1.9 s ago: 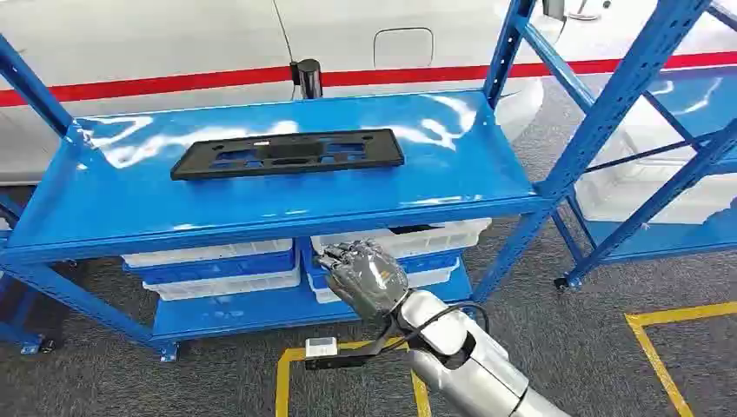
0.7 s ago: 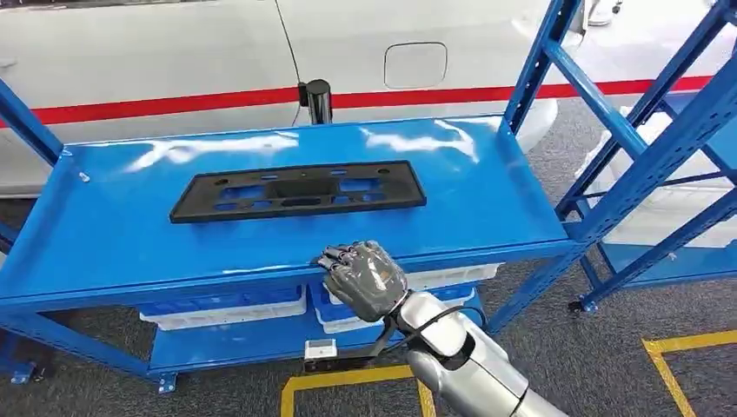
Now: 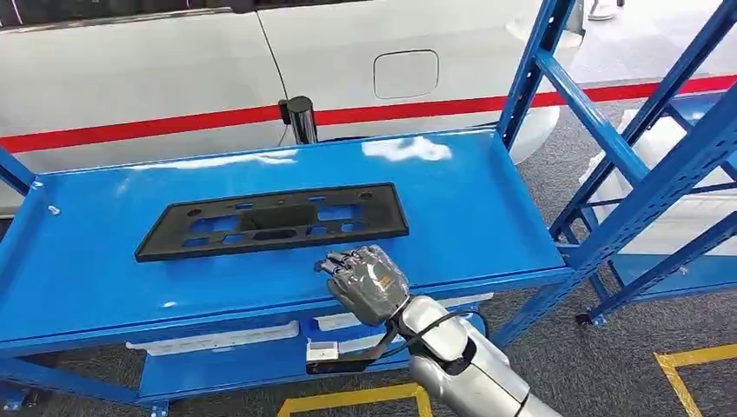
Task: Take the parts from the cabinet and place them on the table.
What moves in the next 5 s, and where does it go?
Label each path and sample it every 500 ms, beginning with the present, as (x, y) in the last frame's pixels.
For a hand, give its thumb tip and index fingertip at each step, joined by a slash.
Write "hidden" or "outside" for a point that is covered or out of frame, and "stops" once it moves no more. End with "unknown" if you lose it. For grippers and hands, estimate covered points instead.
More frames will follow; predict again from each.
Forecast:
black license plate holder: (274, 221) (287, 236) (268, 250) (272, 246) (275, 241) (278, 235) (278, 228) (278, 220) stops
robot hand: (329, 280)/(317, 266) (327, 273)/(315, 258) (313, 267)/(299, 253) (294, 274)/(282, 261) (276, 281)/(264, 270) (268, 280)/(256, 269) (277, 267)/(262, 254) (285, 254)/(269, 239) (290, 251)/(271, 228) (291, 261)/(265, 223) (292, 271)/(259, 218)

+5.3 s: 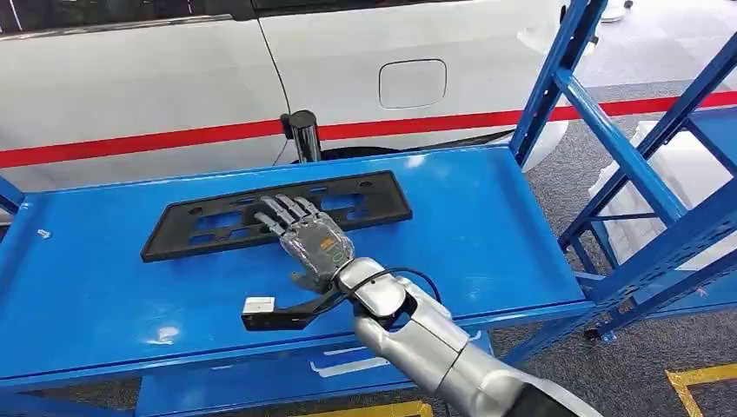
black license plate holder: (278, 215) (278, 215) (278, 215) (278, 215) (278, 215) (281, 215) (287, 215) (274, 208) (240, 144) (227, 88) (251, 66)
robot hand: (293, 278)/(256, 215) (294, 267)/(259, 206) (296, 257)/(262, 197) (299, 249)/(270, 191) (304, 244)/(278, 189) (309, 241)/(289, 197) (310, 236)/(301, 208) (304, 230)/(293, 203) (295, 188)/(286, 153) (284, 154)/(290, 111) (284, 140)/(305, 100)

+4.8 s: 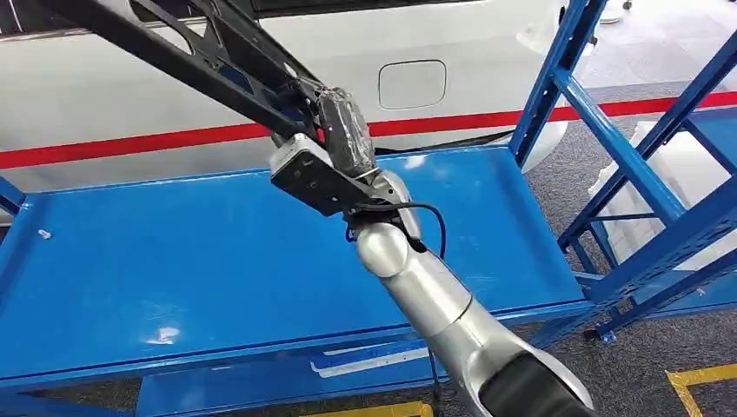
black license plate holder: (221, 58) (297, 78) (305, 82) (310, 86) (314, 91) (320, 94) (324, 97) (326, 97) (324, 100) (330, 104) (337, 114)
robot hand: (276, 136)/(293, 88) (295, 146)/(324, 119) (306, 157)/(335, 130) (309, 165)/(339, 139) (312, 173)/(343, 147) (317, 177)/(348, 152) (323, 183)/(354, 158) (325, 182)/(355, 158) (323, 185)/(354, 161) (328, 191)/(359, 167) (336, 203)/(365, 181)

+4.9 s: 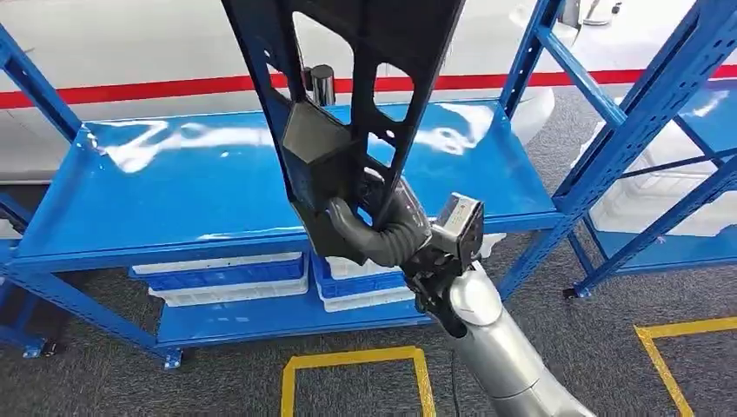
black license plate holder: (336, 112) (336, 121) (331, 127) (324, 127) (300, 123) (273, 124) (258, 125) (252, 126) (254, 132) (270, 147) (287, 157)
robot hand: (334, 200)/(364, 179) (341, 214)/(370, 190) (340, 225)/(369, 199) (338, 231)/(366, 204) (329, 239)/(359, 212) (323, 245)/(356, 216) (321, 247)/(354, 218) (321, 249)/(354, 222) (326, 253)/(356, 226) (337, 260)/(364, 231) (347, 267)/(371, 236)

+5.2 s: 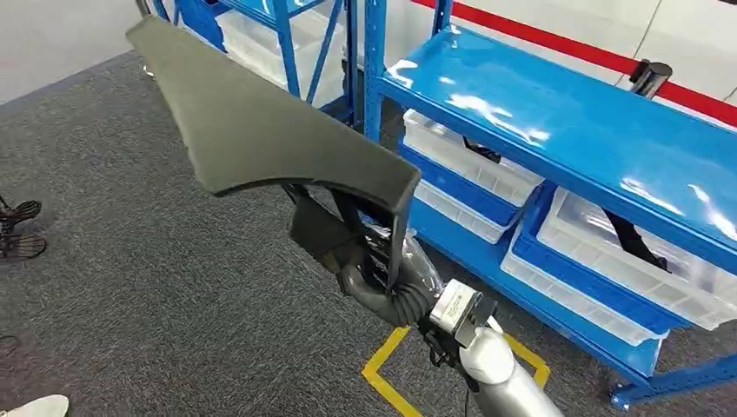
black license plate holder: (295, 155) (282, 159) (278, 162) (270, 163) (263, 162) (265, 160) (286, 149) (288, 165) (285, 189) (281, 213) (313, 208)
robot hand: (347, 270)/(373, 238) (342, 269)/(367, 238) (338, 272)/(364, 240) (335, 273)/(360, 240) (334, 270)/(359, 238) (338, 264)/(365, 235) (357, 251)/(386, 228) (367, 258)/(388, 230) (374, 271)/(385, 234) (381, 285)/(382, 238) (377, 294)/(400, 259)
human hand on the right: outside outside outside outside (40, 192)/(47, 191) (97, 165)/(103, 166) (158, 139)/(165, 140) (201, 126)/(208, 127) (239, 116)/(245, 117) (278, 106)/(283, 107) (333, 94)/(338, 97)

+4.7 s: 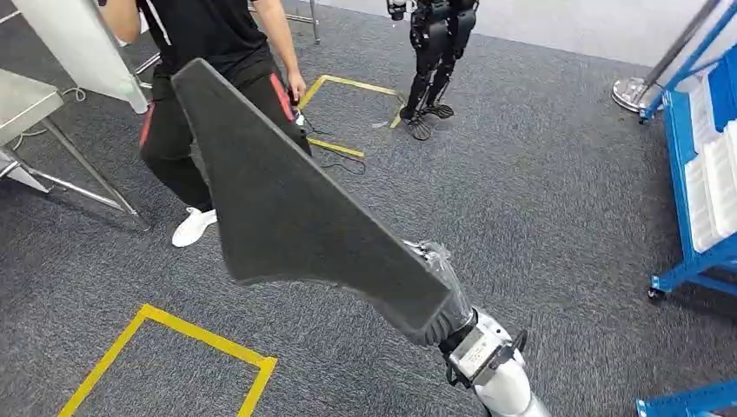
black license plate holder: (302, 208) (320, 207) (357, 197) (359, 198) (342, 195) (335, 192) (346, 189) (354, 192) (355, 192) (362, 181) (369, 170)
robot hand: (380, 290)/(396, 244) (374, 297)/(402, 270) (375, 299)/(409, 278) (385, 297)/(415, 273) (384, 289)/(415, 266) (384, 282)/(416, 260) (385, 280)/(419, 258) (388, 281)/(422, 261) (392, 282)/(426, 261) (394, 279)/(429, 257) (396, 276)/(431, 253)
human hand on the right: (295, 99)/(301, 101) (358, 91)/(363, 93) (391, 98)/(397, 100) (448, 107)/(454, 108) (488, 123)/(494, 126) (529, 137)/(535, 141) (577, 157)/(582, 162) (628, 184)/(635, 189) (662, 200)/(670, 205) (676, 209)/(684, 215) (690, 219)/(698, 225)

